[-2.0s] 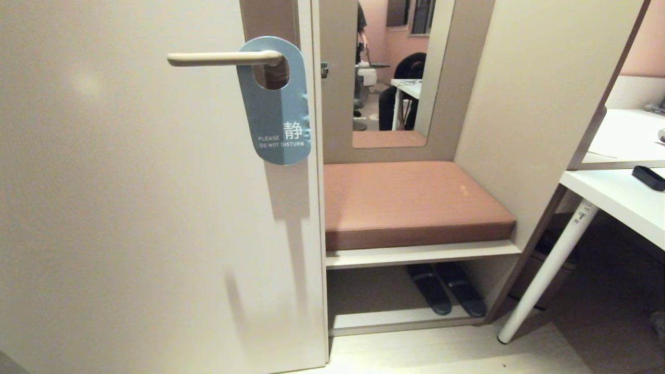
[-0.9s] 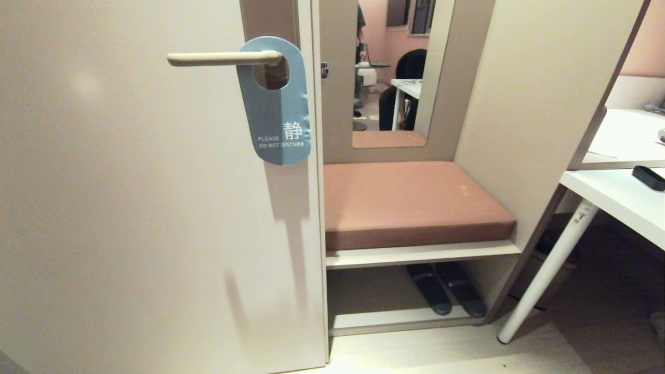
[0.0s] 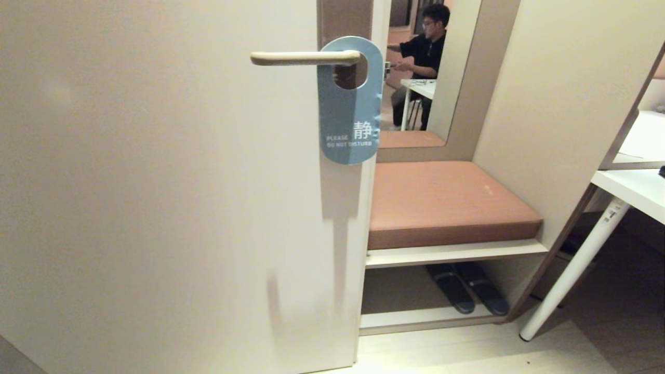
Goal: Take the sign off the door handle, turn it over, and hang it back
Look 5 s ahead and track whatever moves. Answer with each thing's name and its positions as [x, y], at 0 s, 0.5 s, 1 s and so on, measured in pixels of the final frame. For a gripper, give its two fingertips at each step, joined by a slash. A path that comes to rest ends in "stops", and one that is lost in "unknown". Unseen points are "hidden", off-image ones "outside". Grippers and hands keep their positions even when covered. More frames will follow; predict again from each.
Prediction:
robot's right gripper: outside outside outside outside outside outside outside outside outside [621, 91]/[622, 91] [532, 89]/[533, 89]

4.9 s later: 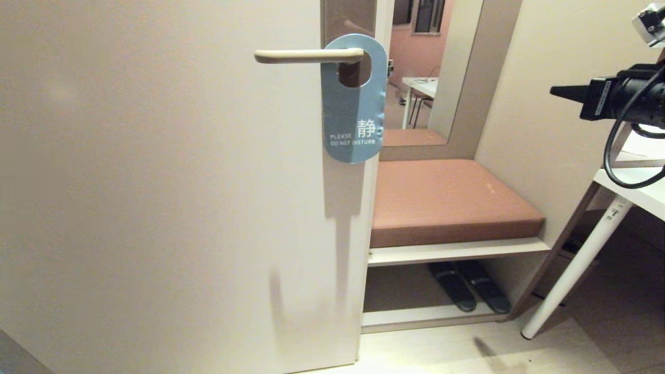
robot's right gripper: [552, 87]/[552, 87] [501, 89]/[501, 89] [457, 93]/[456, 93] [419, 97]/[419, 96] [396, 104]/[396, 103] [390, 111]/[387, 102] [382, 117]/[378, 102] [368, 122]/[363, 103] [358, 126]/[353, 105] [348, 131]/[343, 108] [348, 129]/[343, 107]

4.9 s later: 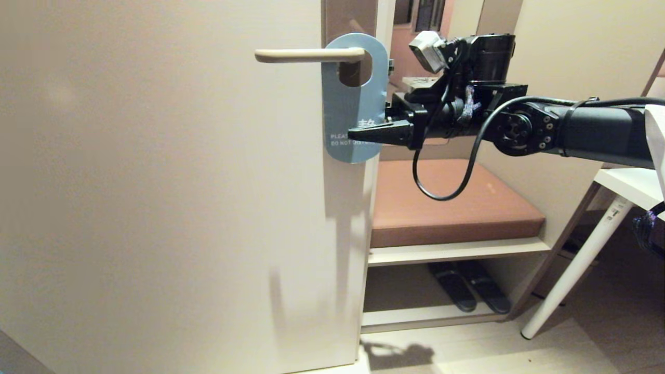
blue do-not-disturb sign: [353, 100] [353, 100] [353, 100] [352, 102] [334, 102] [334, 102] [335, 100] [341, 100] [347, 100] stops
robot's right gripper: [348, 130]/[343, 108] [350, 124]/[345, 101] [353, 116]/[347, 94] [354, 110]/[349, 91] [352, 99]/[352, 98] [352, 101]/[352, 100] [352, 105]/[352, 104] [355, 105]/[355, 105] [359, 111]/[357, 100] [368, 117]/[365, 100] [384, 114]/[378, 95]

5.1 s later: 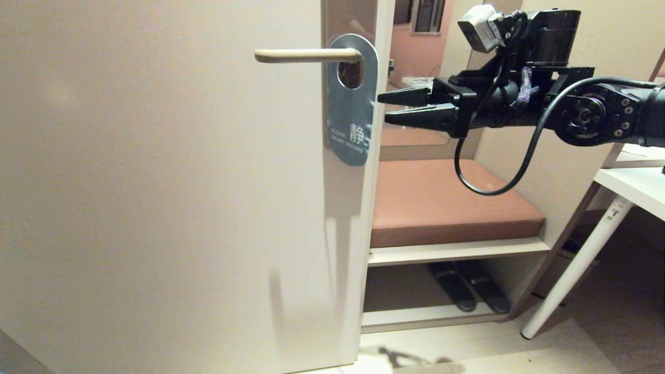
robot's right gripper: [386, 113]/[379, 94] [385, 104]/[379, 85] [368, 103]/[371, 86] [355, 95]/[369, 84] [339, 98]/[361, 87] [331, 98]/[362, 87] [329, 90]/[363, 80] [329, 90]/[363, 79] [329, 93]/[365, 83] [329, 96]/[367, 85] [333, 92]/[360, 85]

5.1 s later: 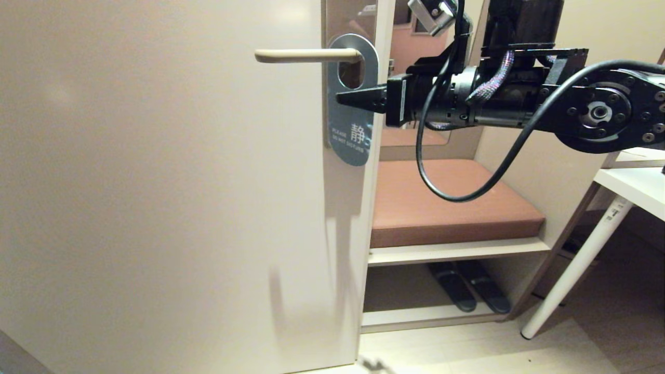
blue do-not-disturb sign: [352, 100] [352, 99] [351, 100] [340, 95] [321, 90] [303, 89] [291, 87] [284, 87] [284, 85] [282, 78] [277, 93]
robot's right gripper: [337, 91]/[358, 85] [350, 87]/[350, 87] [350, 88]/[351, 88] [333, 79]/[334, 79] [315, 78]/[316, 78] [299, 81]/[300, 80] [287, 77]/[288, 77] [286, 86]/[287, 86] [287, 91]/[288, 90] [272, 74]/[273, 73] [266, 83]/[268, 82]

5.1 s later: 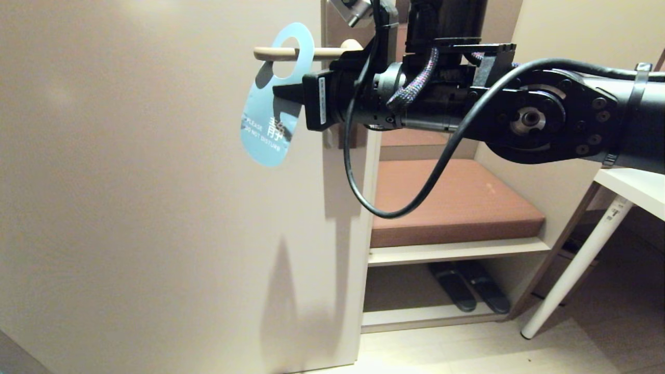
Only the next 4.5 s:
blue do-not-disturb sign: [276, 96] [276, 98] [269, 102] [256, 104] [244, 94] [232, 84] [237, 83] [241, 74] [258, 61] [288, 55]
robot's right gripper: [266, 83]/[267, 82] [266, 88]/[267, 88] [261, 90]/[262, 89] [243, 78]/[244, 78] [237, 89]/[238, 89] [239, 91]/[240, 90] [242, 85]/[243, 84] [247, 68]/[248, 68] [265, 64]/[266, 63] [294, 62]/[295, 62]

